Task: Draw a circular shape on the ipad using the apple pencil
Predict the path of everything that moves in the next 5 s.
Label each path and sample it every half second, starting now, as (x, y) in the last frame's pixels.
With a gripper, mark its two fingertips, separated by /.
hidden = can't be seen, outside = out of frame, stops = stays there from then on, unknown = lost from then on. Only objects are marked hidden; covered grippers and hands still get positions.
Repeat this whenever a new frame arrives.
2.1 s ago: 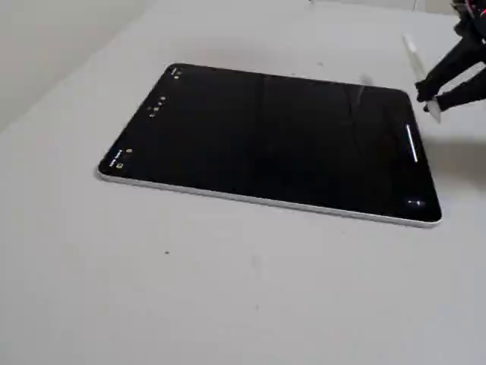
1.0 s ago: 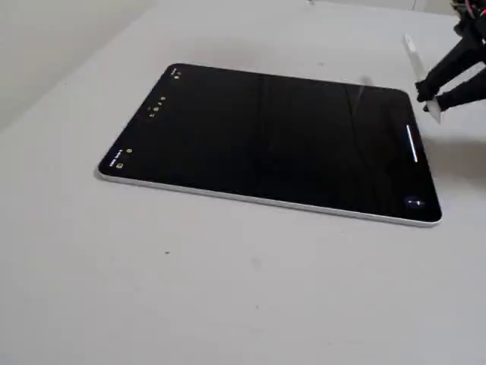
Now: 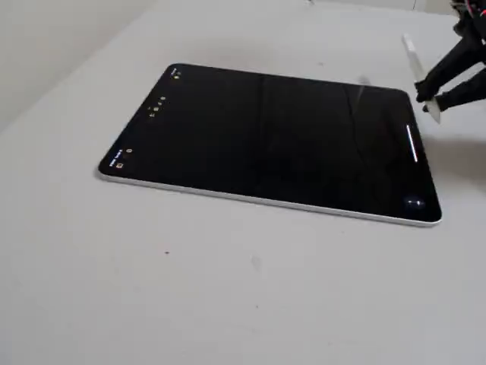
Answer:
white Apple Pencil: (422, 78) (397, 49) (341, 49) (284, 49) (249, 52) (246, 59) (248, 64) (258, 71) (261, 67) (251, 56) (245, 55)
black robot gripper: (419, 95)/(426, 108) (397, 70)/(401, 77) (341, 74)/(344, 76) (284, 79)/(287, 74) (249, 85)/(252, 76) (245, 94)/(250, 83) (247, 101)/(252, 91) (260, 111)/(264, 102) (264, 107)/(268, 96) (254, 95)/(259, 82) (246, 95)/(251, 82)

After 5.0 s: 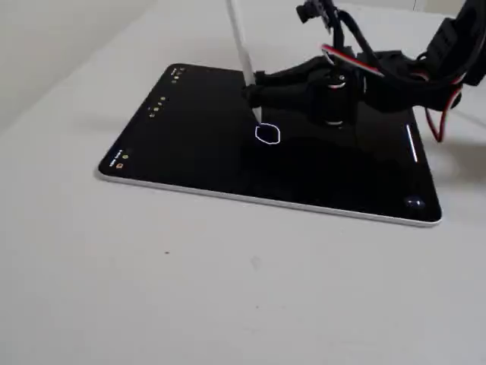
white Apple Pencil: (245, 55) (242, 58) (240, 61) (240, 61) (239, 57) (243, 30) (248, 5) hidden (434, 3) (428, 54) (429, 78)
black robot gripper: (246, 95)/(251, 82) (244, 100)/(249, 85) (241, 102)/(247, 87) (241, 102)/(247, 87) (239, 95)/(245, 83) (240, 55)/(245, 59) (242, 21)/(247, 36) outside (424, 1)/(428, 17) (424, 63)/(430, 79) (426, 91)/(433, 106)

